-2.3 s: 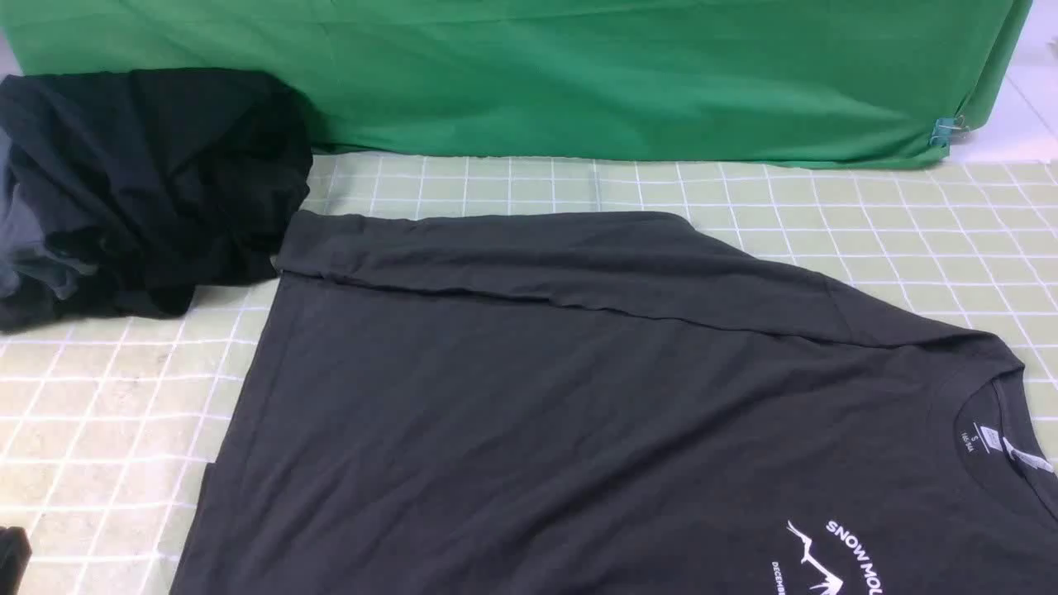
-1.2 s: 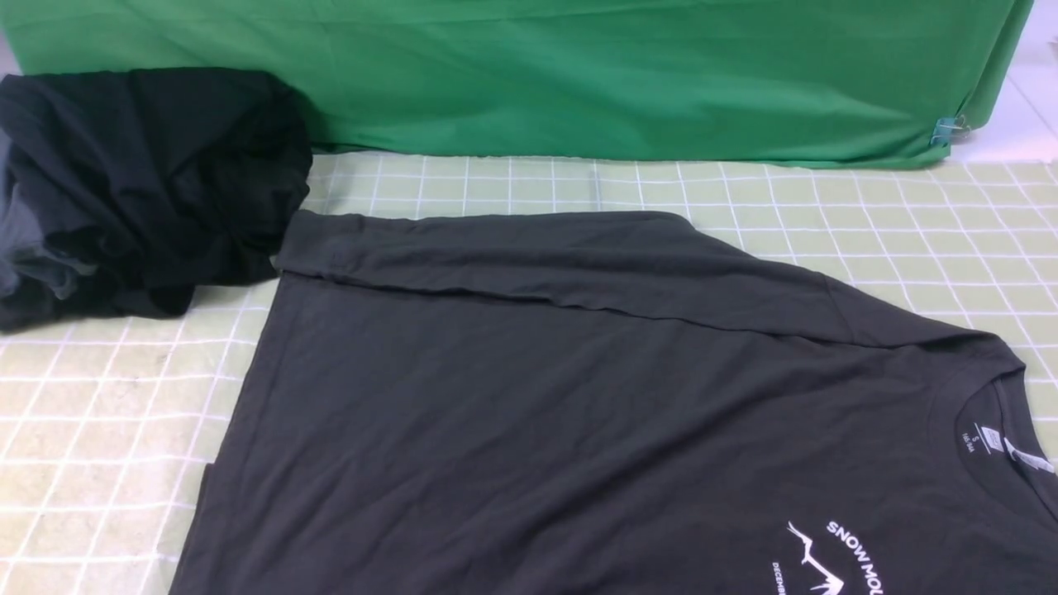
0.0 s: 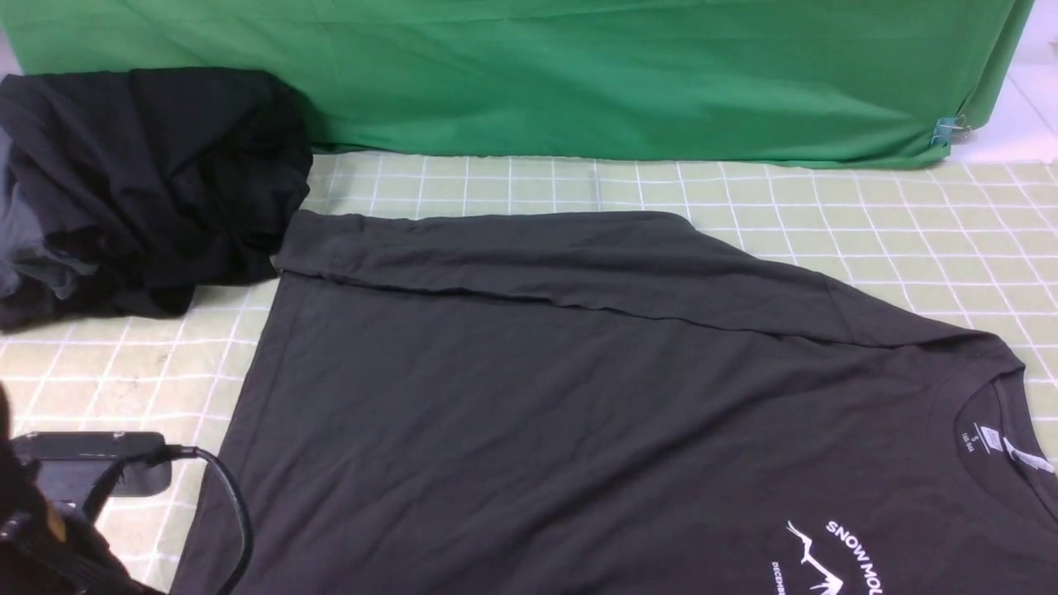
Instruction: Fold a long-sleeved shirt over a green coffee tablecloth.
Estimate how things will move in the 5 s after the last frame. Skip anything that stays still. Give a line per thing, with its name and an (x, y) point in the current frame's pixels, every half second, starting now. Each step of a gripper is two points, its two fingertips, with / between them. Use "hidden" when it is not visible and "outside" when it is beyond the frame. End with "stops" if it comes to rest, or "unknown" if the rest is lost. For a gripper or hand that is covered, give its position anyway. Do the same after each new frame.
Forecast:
robot's left gripper: outside outside outside outside (240, 297)/(242, 298) (272, 298)/(275, 298) (270, 306)/(272, 307) (280, 311)/(282, 311) (278, 322)/(280, 322) (272, 333)/(274, 333) (252, 316)/(279, 321)
robot's right gripper: outside (1010, 360)/(1011, 360) (974, 348)/(974, 348) (973, 348)/(974, 348) (952, 376)/(954, 375) (831, 567)/(845, 555) outside outside outside outside outside

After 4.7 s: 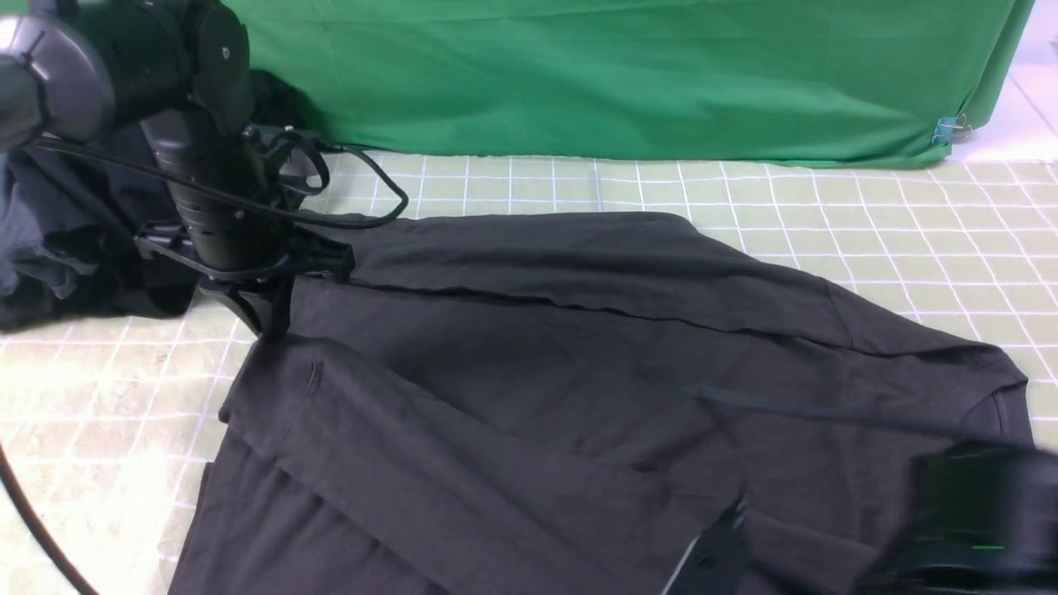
robot's left gripper: (275, 330)/(277, 330) (246, 278)/(297, 282) (274, 237)/(323, 236) (292, 250)/(313, 250) (308, 229)/(311, 229) (274, 188)/(277, 188) (258, 158)/(262, 158) (248, 172)/(252, 172) (251, 180)/(254, 179) (223, 338)/(227, 337) (208, 415)/(213, 414)
robot's right gripper: outside outside (847, 589)/(870, 573) (846, 589)/(871, 572) (841, 575)/(868, 557) (950, 334)/(967, 329) (767, 341)/(805, 323) (743, 363)/(781, 340) (765, 296)/(767, 294) (803, 352)/(807, 349) (791, 373)/(822, 352)

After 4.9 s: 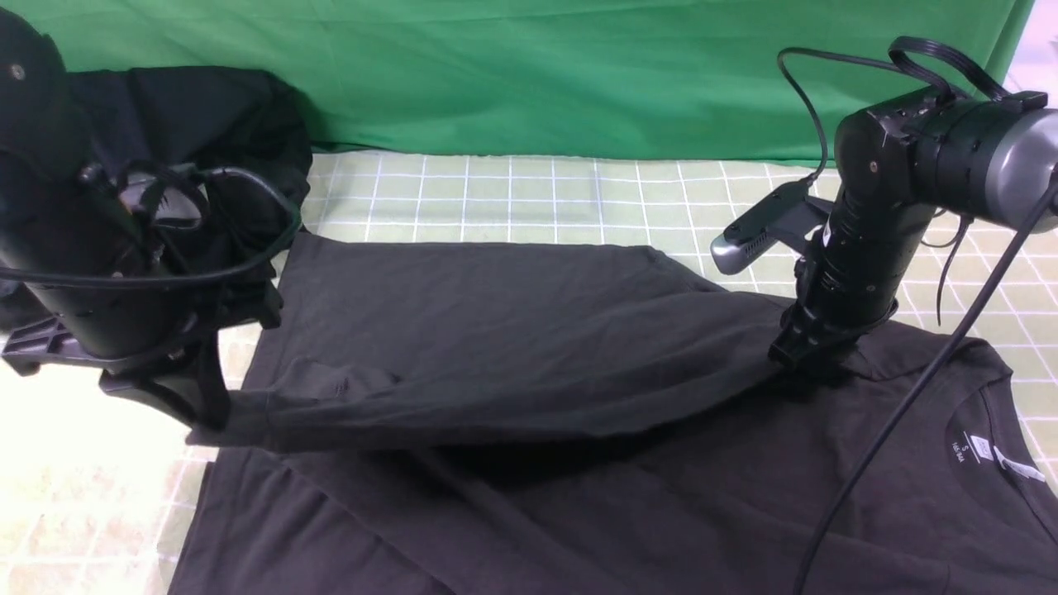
dark grey long-sleeved shirt: (595, 436) (595, 436) (595, 436) (595, 436) (595, 436) (595, 435) (595, 435) (595, 396) (593, 357) stops
robot's left gripper: (209, 414)/(213, 413) (172, 434)/(233, 427) outside outside outside outside outside (193, 293)/(196, 293) (282, 219)/(284, 218) (282, 227)/(293, 225) (276, 140)/(303, 137)
robot's right gripper: (794, 369)/(817, 353) (828, 375)/(868, 352) (778, 260)/(820, 239) (770, 260)/(810, 238) (753, 593)/(786, 548) outside outside (771, 361)/(775, 356) (710, 245)/(714, 241) (663, 254)/(688, 236) (793, 153)/(807, 146)

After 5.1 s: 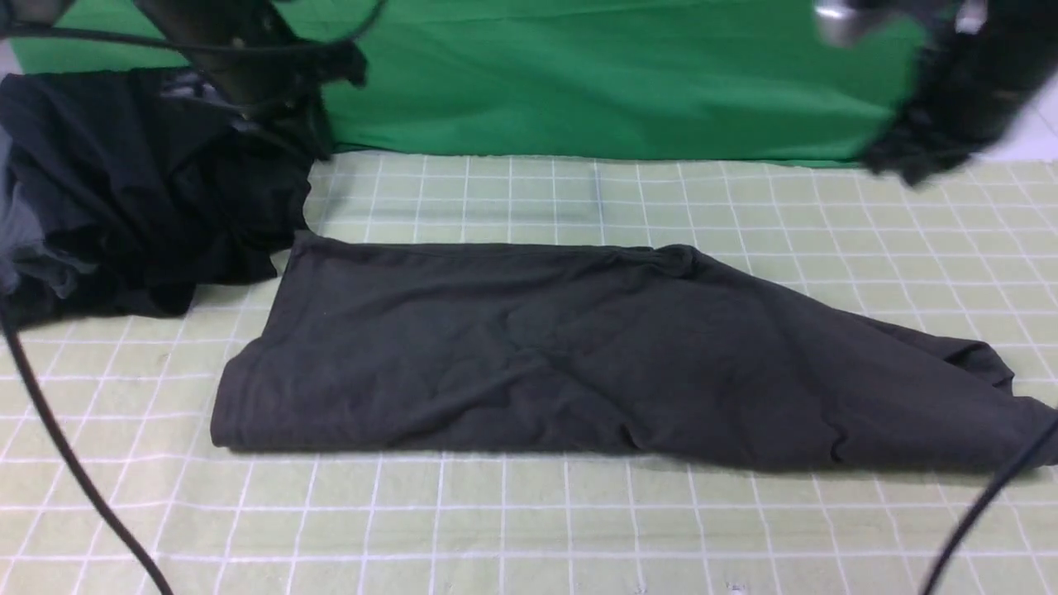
robot's left gripper: (324, 153)/(330, 152) (392, 397)/(392, 397) (381, 408)/(382, 408) (381, 408)/(382, 408) (381, 407)/(382, 407) (354, 265)/(355, 265) (350, 367)/(350, 367) (334, 349)/(334, 349) (352, 396)/(352, 396) (320, 438)/(320, 438) (294, 353)/(295, 353)
robot's right gripper: (901, 174)/(904, 173) (949, 321)/(990, 319) (930, 383)/(953, 383) (981, 299)/(983, 299) (964, 330)/(994, 327) (794, 199)/(797, 199) (655, 280)/(655, 280) (737, 221)/(739, 221) (1048, 327)/outside (967, 374)/(1046, 393) (1013, 385)/(1020, 386)

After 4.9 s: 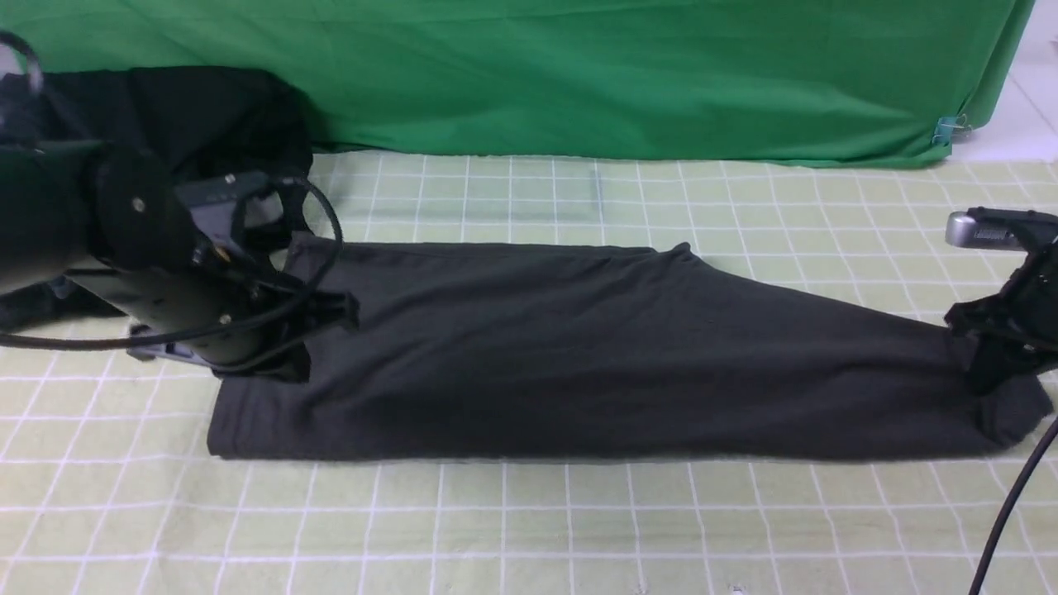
dark grey long-sleeved shirt: (592, 360) (582, 349) (572, 337) (529, 354) (521, 355) stops
robot's left gripper: (306, 376)/(306, 376) (247, 323)/(248, 323) (163, 318)/(164, 318) (164, 318)/(165, 318) (175, 317)/(176, 317) (287, 339)/(295, 337) (339, 332)/(369, 325) (326, 294)/(327, 294) (305, 326)/(306, 326) (247, 270)/(289, 267) (467, 371)/(468, 371)
robot's right gripper: (971, 387)/(980, 389) outside (641, 162)/(648, 163) (365, 276)/(373, 277) (367, 217)/(429, 210) (663, 267)/(664, 267) (681, 292)/(681, 292) (678, 289)/(678, 289) (676, 290)/(677, 290) (683, 356)/(685, 356) (627, 379)/(628, 379)

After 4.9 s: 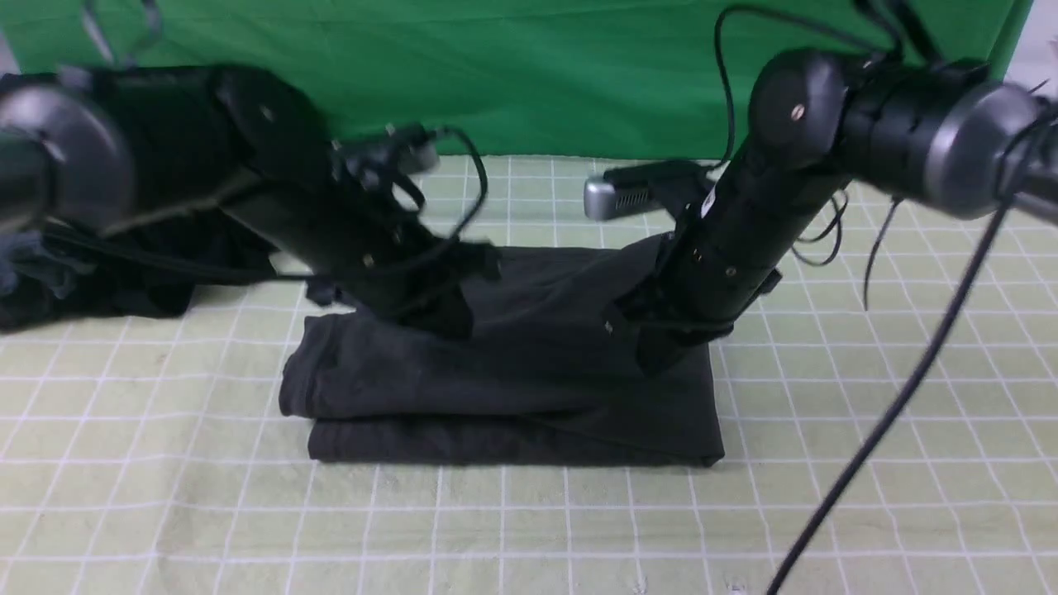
robot's left gripper: (469, 325)/(470, 325) (432, 460)/(433, 460) (332, 298)/(333, 298) (190, 252)/(191, 252) (49, 360)/(50, 360) (7, 368)/(8, 368) outside outside outside stops
robot's right gripper: (629, 357)/(629, 357) (658, 442)/(659, 442) (717, 316)/(718, 316) outside outside outside outside outside outside outside outside

